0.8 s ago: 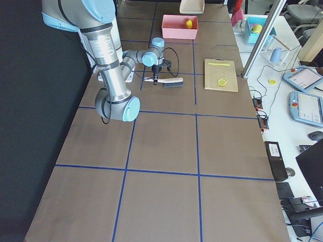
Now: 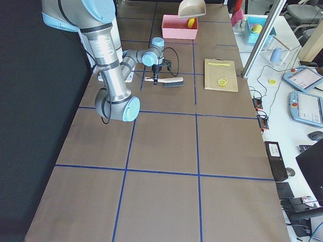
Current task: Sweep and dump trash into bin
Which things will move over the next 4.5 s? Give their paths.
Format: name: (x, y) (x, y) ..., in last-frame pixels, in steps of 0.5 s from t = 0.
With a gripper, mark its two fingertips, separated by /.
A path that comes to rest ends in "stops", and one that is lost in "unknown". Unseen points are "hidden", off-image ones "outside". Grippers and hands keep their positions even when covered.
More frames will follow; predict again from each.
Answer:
beige dustpan: (192, 8) (187, 17) (183, 27) (179, 36) (176, 45) (174, 54) (172, 57) (172, 59) (171, 60) (171, 62)
robot's left gripper: outside/(189, 1) (189, 10)/(185, 11) (181, 25)/(178, 25) (176, 35)/(172, 34) (173, 44)/(170, 44) (172, 47)/(169, 47) (172, 49)/(168, 49) (170, 51)/(167, 51) (170, 52)/(166, 52) (174, 49)/(164, 49)

